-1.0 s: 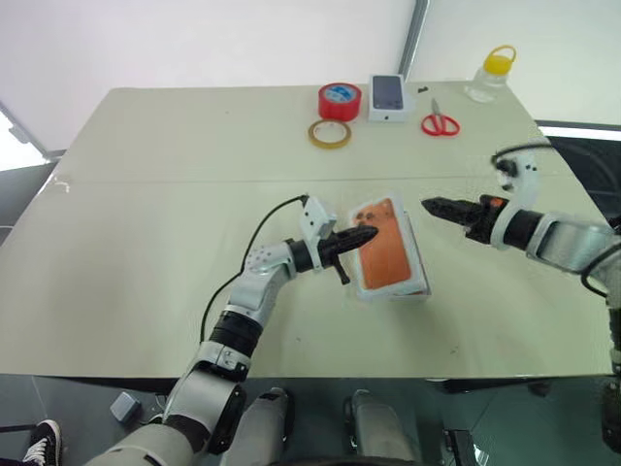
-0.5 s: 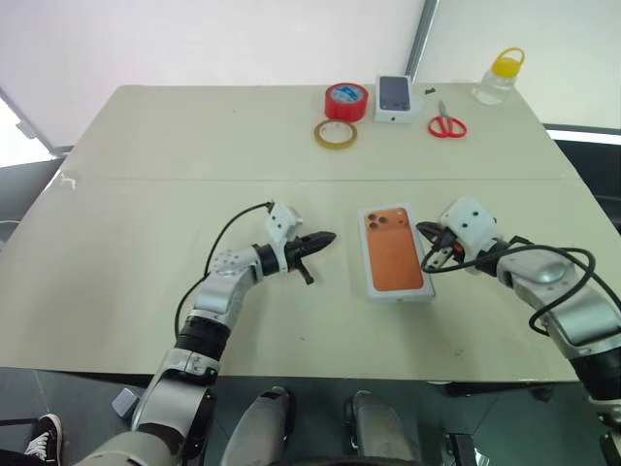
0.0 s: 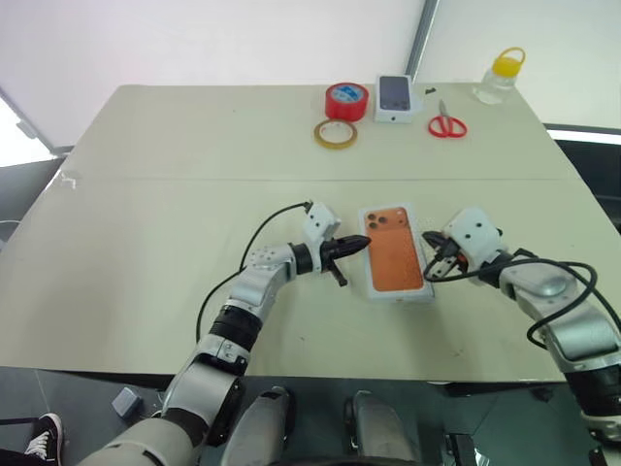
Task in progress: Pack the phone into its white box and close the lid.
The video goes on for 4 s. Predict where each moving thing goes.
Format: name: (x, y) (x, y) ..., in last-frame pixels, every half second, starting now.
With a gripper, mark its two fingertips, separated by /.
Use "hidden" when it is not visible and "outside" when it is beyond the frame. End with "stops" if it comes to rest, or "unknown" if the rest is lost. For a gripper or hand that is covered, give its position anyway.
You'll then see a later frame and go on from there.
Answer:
white box with orange phone picture on lid: (395, 252) (395, 252) (399, 253) (409, 252) (413, 251) (409, 252) (408, 252) (406, 252) (400, 250)
left gripper: (371, 239)/(370, 241) (386, 243)/(384, 246) (359, 258)/(358, 261) (376, 257)/(374, 260) (382, 255)/(380, 257) (378, 254)/(377, 256) (382, 233)/(380, 236) (383, 226)/(385, 234) (371, 239)/(379, 252)
right gripper: (422, 233)/(423, 236) (419, 233)/(420, 236) (423, 232)/(424, 235) (435, 239)/(436, 242) (440, 241)/(441, 244) (437, 244)/(438, 247) (426, 232)/(427, 235) (417, 239)/(414, 249) (420, 261)/(409, 282)

